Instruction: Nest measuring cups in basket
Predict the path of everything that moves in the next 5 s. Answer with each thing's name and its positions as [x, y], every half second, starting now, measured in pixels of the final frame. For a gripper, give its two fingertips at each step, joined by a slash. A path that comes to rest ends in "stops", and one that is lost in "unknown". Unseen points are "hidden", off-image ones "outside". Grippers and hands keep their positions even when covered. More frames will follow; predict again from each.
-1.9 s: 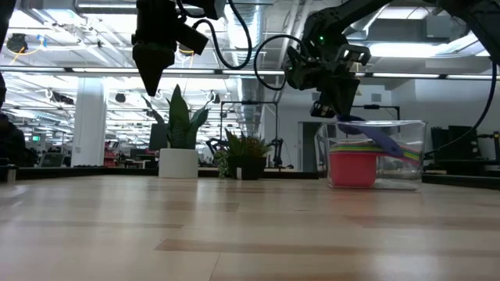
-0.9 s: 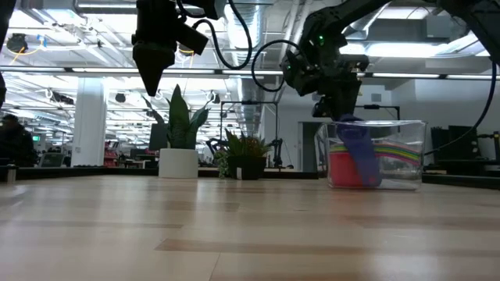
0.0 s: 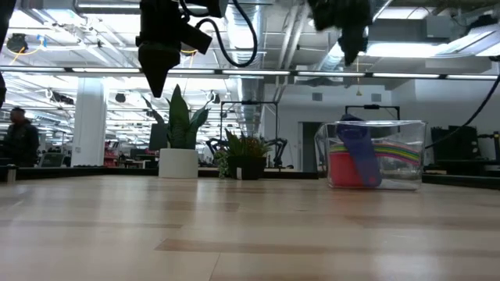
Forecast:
purple measuring cup: [358, 147] [358, 147] [358, 147] [358, 147] [357, 147] [355, 149] [354, 151] [354, 151] [350, 149] [347, 148] [343, 148]
robot's left gripper: [157, 93]/[157, 97] [162, 94]/[164, 98] [167, 94]/[168, 98] [168, 94]/[169, 99] [168, 95]/[170, 99] [170, 95]/[172, 99] [169, 96]/[170, 100] stops
robot's right gripper: [347, 57]/[348, 67] [354, 71]/[359, 76] [352, 96]/[353, 96] [356, 111]/[356, 111] [353, 119]/[353, 119] [350, 126]/[350, 126] [345, 142]/[345, 142] [346, 143]/[346, 143] [348, 145]/[348, 145] [349, 155]/[349, 155] [347, 155]/[347, 155]

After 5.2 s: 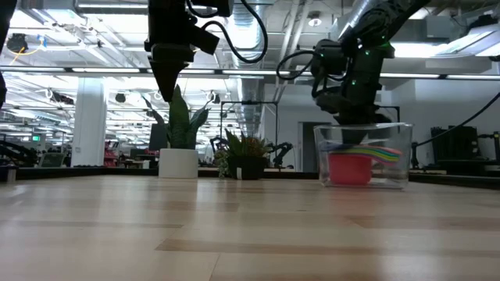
purple measuring cup: [341, 148] [343, 148] [344, 148] [344, 148] [344, 148] [344, 148] [349, 149] [355, 149] [355, 147] [355, 147] [364, 148]
robot's left gripper: [166, 99]/[167, 102] [166, 99]/[167, 102] [168, 99]/[169, 102] [170, 99]/[172, 102] [171, 99]/[172, 102] [172, 99]/[174, 102] [172, 100]/[174, 103] [173, 100]/[174, 103] [178, 100]/[179, 103] stops
robot's right gripper: [349, 155]/[350, 155] [353, 146]/[354, 146] [340, 132]/[340, 132] [329, 130]/[330, 130] [326, 128]/[328, 129] [327, 143]/[329, 144] [329, 144]/[330, 144] [346, 143]/[347, 144] [334, 135]/[334, 135] [330, 146]/[330, 146] [344, 145]/[344, 145]

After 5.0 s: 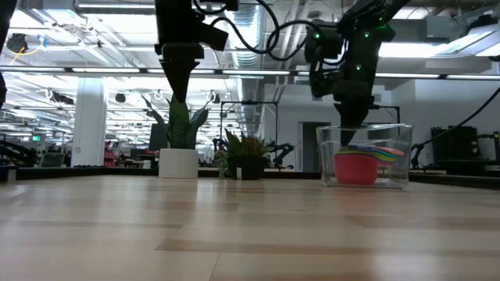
purple measuring cup: [364, 148] [366, 148] [366, 148] [366, 148] [366, 148] [355, 147] [336, 145] [316, 144] [311, 143] [310, 143] [316, 144]
stack of colorful measuring cups: [362, 163] [362, 163] [362, 163] [362, 163] [362, 163] [353, 163] [337, 164] [322, 164] [318, 163] [319, 163] [329, 163]
clear plastic bin: [365, 155] [365, 155] [365, 155] [365, 155] [365, 155] [355, 154] [339, 153] [323, 151] [321, 151] [324, 151] [336, 151]
robot's left gripper: [180, 100]/[182, 103] [180, 100]/[182, 103] [183, 100]/[184, 103] [187, 100]/[188, 103] [187, 101]/[188, 103] [193, 101]/[195, 104] [193, 102]/[194, 104] [193, 102]/[195, 104] [208, 118]/[207, 118] [236, 155]/[237, 154] [248, 152]/[253, 153]
robot's right gripper: [344, 145]/[344, 145] [344, 139]/[344, 140] [351, 132]/[351, 132] [384, 123]/[384, 122] [375, 132]/[376, 132] [370, 147]/[371, 147] [398, 147]/[398, 147] [408, 140]/[408, 140] [408, 119]/[408, 119] [405, 58]/[406, 59] [409, 50]/[410, 51]

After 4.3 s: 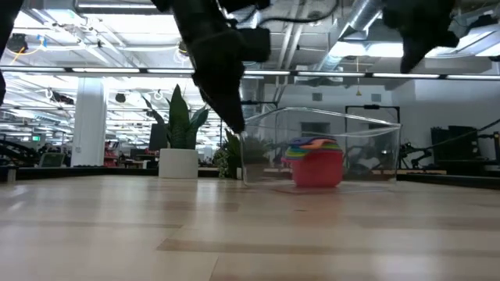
purple measuring cup: [307, 143] [314, 143] [320, 144] [325, 145] [331, 146] [345, 148] [346, 148] [347, 148] stops
stack of colorful measuring cups: [316, 163] [325, 163] [334, 163] [341, 163] [347, 163] [362, 164] stops
clear plastic bin: [320, 151] [331, 151] [342, 152] [351, 152] [359, 153] [380, 155] stops
robot's left gripper: [237, 133]/[237, 132] [244, 155]/[248, 156] [266, 141]/[272, 141] [268, 131]/[272, 126] [284, 155]/[290, 153] [295, 143]/[301, 142] [269, 147]/[276, 144] [209, 140]/[215, 141] [178, 123]/[184, 126] stops
robot's right gripper: [401, 78]/[402, 78] [410, 50]/[410, 51] [408, 51]/[409, 52] [408, 52]/[409, 53] [408, 52]/[409, 53] [408, 52]/[409, 53] [394, 54]/[394, 54] [352, 98]/[351, 98] [328, 137]/[328, 137] [326, 141]/[326, 141] [334, 153]/[334, 153]

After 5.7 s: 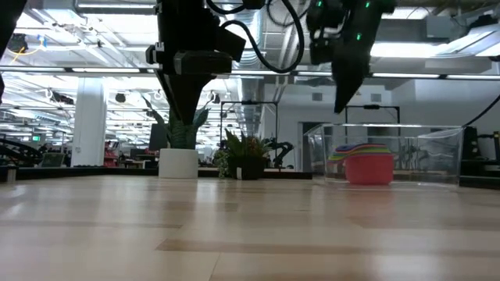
robot's left gripper: [182, 121]/[186, 125] [134, 116]/[130, 119] [171, 46]/[177, 43] [175, 69]/[174, 59] [159, 97]/[162, 91] [147, 109]/[148, 102] [140, 112]/[137, 105] [124, 139]/[119, 136] [134, 111]/[131, 106] [136, 69]/[134, 61] [136, 71]/[134, 63]
robot's right gripper: [335, 114]/[335, 115] [370, 85]/[370, 86] [375, 21]/[373, 24] [381, 15]/[379, 17] [375, 49]/[374, 52] [379, 85]/[378, 87] [388, 112]/[387, 113] [394, 123]/[393, 124] [387, 103]/[386, 105] [385, 81]/[384, 82] [385, 81]/[384, 83]

